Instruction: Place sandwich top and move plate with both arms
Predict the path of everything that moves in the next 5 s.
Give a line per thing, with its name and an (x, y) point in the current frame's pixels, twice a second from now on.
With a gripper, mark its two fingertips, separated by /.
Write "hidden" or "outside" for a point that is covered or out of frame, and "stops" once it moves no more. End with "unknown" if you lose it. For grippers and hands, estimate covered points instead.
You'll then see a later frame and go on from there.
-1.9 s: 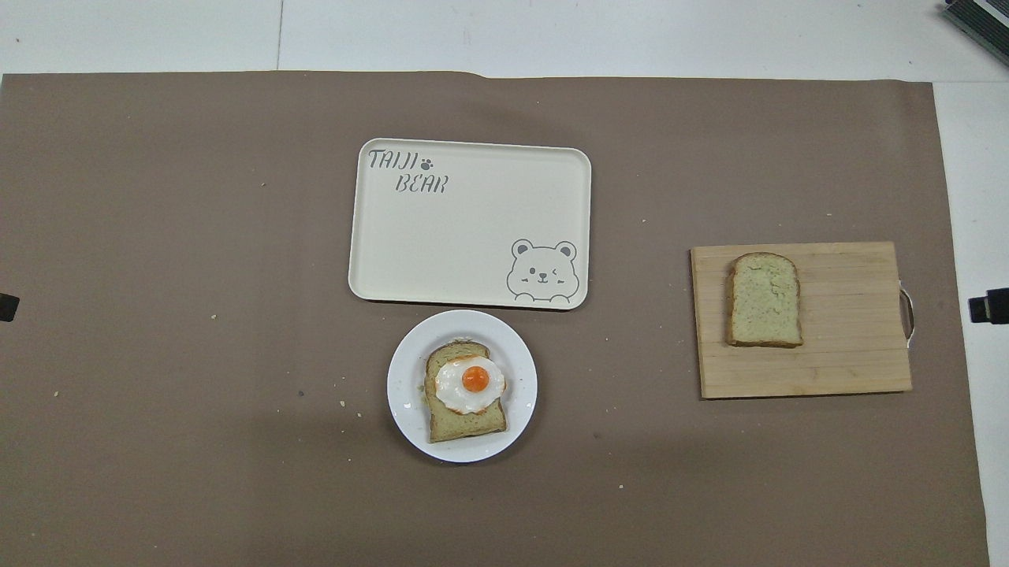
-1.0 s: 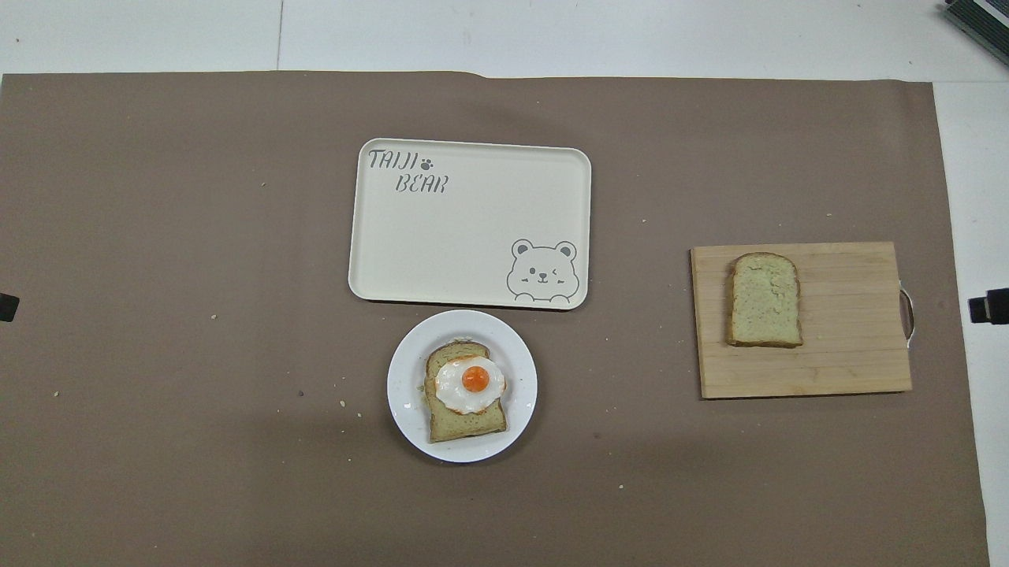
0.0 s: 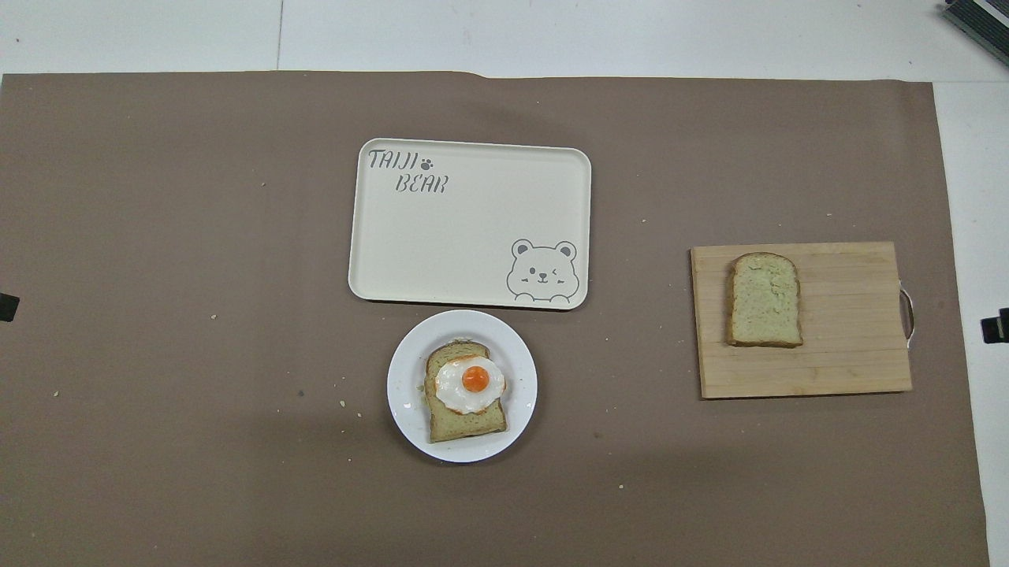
robot's right gripper: outside/(993, 331) outside/(1002, 334) outside/(994, 327) outside/(962, 291) (1006, 268)/(920, 270) (928, 246)/(856, 247) (837, 253)/(781, 252) (817, 294)/(768, 287) (802, 300)/(769, 295) (789, 298)/(778, 296) (797, 284)/(792, 284)

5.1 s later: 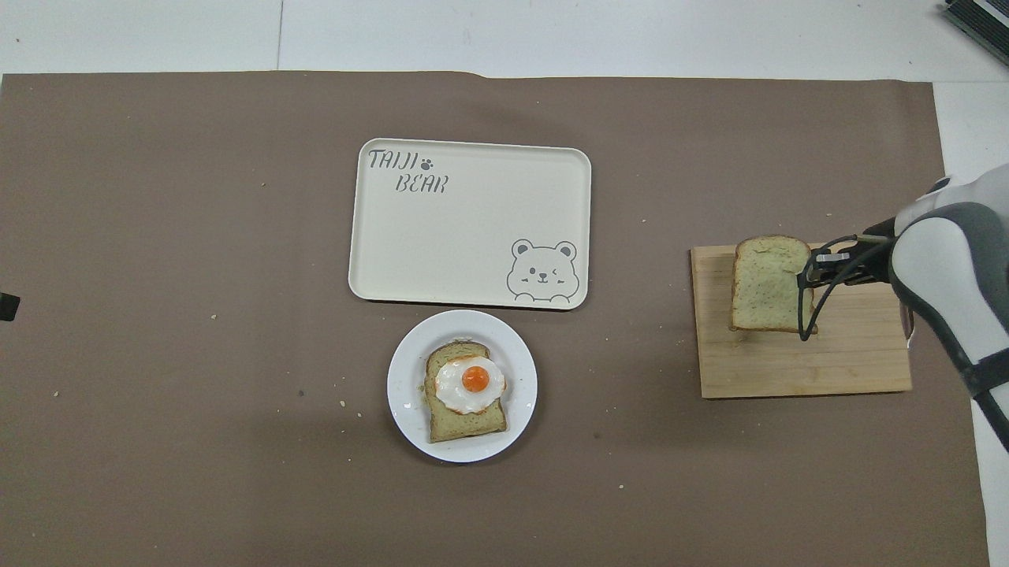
plain bread slice: (772, 283) (759, 328) (618, 333) (538, 350) (476, 373) (467, 376) stops
robot's left gripper: (5, 309)/outside (4, 309)/outside (6, 309)/outside (9, 312)/outside (10, 315)/outside (9, 317)/outside (12, 320)/outside (34, 323)/outside (116, 349)/(48, 338) (263, 374)/(220, 373) (358, 394)/(331, 393)
robot's right gripper: (804, 282)/(799, 282) (791, 319)/(787, 319) (646, 325)/(641, 325) (564, 344)/(559, 344) (502, 371)/(497, 372) (494, 373)/(489, 373) (500, 370)/(480, 371) (534, 340)/(477, 342) (644, 267)/(585, 264) (745, 238)/(678, 243) (865, 256)/(784, 254)

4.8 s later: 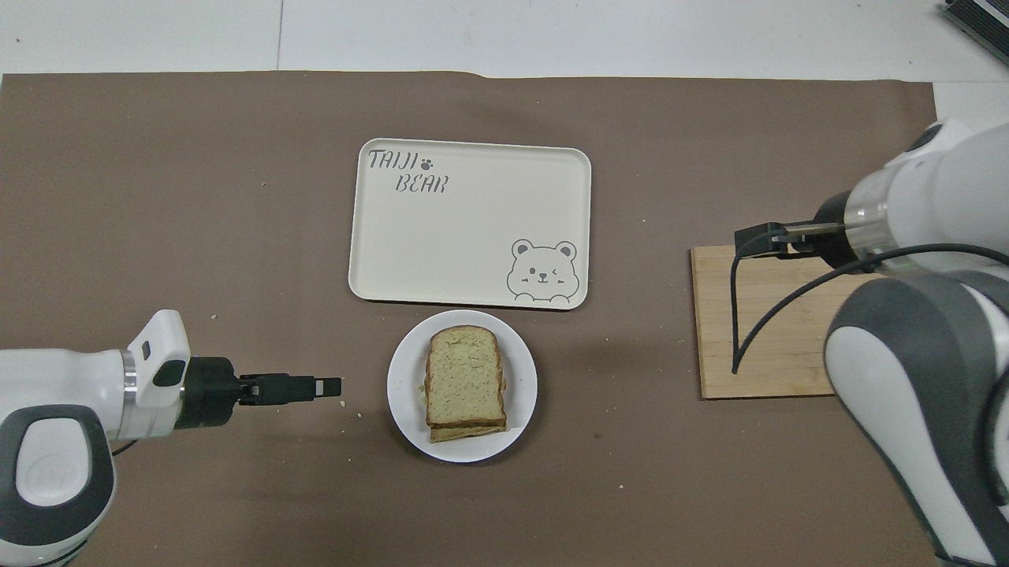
plain bread slice: (465, 376) (465, 376) (465, 376) (465, 376) (465, 376) (468, 376) (468, 379) (466, 377) (465, 359) (451, 297) (443, 241)
round white plate: (462, 386) (462, 386) (462, 386) (462, 386) (462, 386) (464, 386) (468, 387) (467, 385) (465, 367) (452, 306) (443, 251)
bread slice with egg: (465, 392) (465, 392) (465, 392) (465, 392) (465, 392) (468, 392) (471, 398) (469, 396) (468, 378) (456, 320) (448, 266)
robot's left gripper: (336, 385)/(304, 385) (380, 394)/(361, 395) (397, 396)/(384, 395) (402, 397)/(391, 395) (406, 397)/(398, 397) (417, 402)/(410, 402) (416, 403)/(415, 403) (415, 402)/(415, 402) (413, 384)/(413, 385) (401, 326)/(400, 327) (392, 277)/(391, 278)
robot's right gripper: (815, 247)/(740, 249) (927, 258)/(842, 256) (952, 255)/(865, 253) (981, 255)/(889, 257) (975, 255)/(883, 258) (976, 255)/(885, 258) (976, 255)/(885, 258) (976, 255)/(885, 258) (976, 255)/(885, 258) (976, 255)/(885, 258) (973, 268)/(881, 271)

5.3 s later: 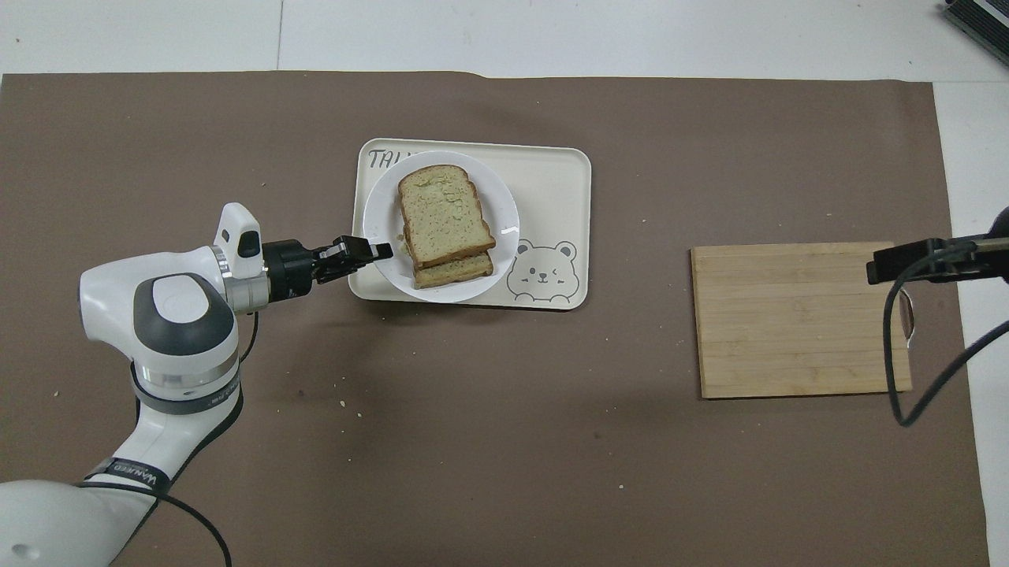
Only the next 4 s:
bread slice with egg: (446, 239) (445, 217) stops
robot's left gripper: (389, 246)/(388, 247) (393, 223)/(391, 224) (404, 224)/(374, 231) (317, 196)/(267, 184) (134, 197)/(64, 166) (21, 239)/outside (2, 242)/outside outside outside
robot's right gripper: (964, 269)/(875, 272) (971, 282)/(882, 284) (980, 282)/(891, 283) (980, 282)/(891, 283) (980, 282)/(891, 283) (980, 282)/(891, 283) (979, 282)/(891, 283) (984, 285)/(894, 286) (1007, 279)/(916, 292)

